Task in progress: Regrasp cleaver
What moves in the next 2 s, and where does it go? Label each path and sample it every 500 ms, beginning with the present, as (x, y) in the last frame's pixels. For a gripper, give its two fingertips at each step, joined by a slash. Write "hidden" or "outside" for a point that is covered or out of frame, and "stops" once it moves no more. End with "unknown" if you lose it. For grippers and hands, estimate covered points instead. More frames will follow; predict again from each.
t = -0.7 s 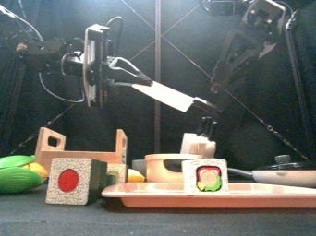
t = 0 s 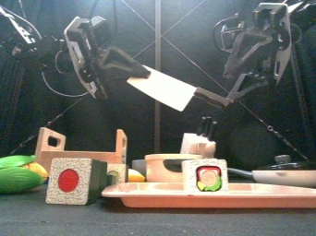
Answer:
toy cleaver with black handle: (173, 90) (174, 85) (177, 81) (178, 83) (179, 85)
left gripper: (151, 74)/(147, 76) (150, 71)/(147, 73) (152, 67)/(149, 69) (151, 72)/(148, 74) (151, 76)/(148, 78)
right gripper: (226, 76)/(229, 101) (222, 80)/(225, 99) (219, 88)/(215, 106) (219, 86)/(217, 97) (219, 83)/(218, 89)

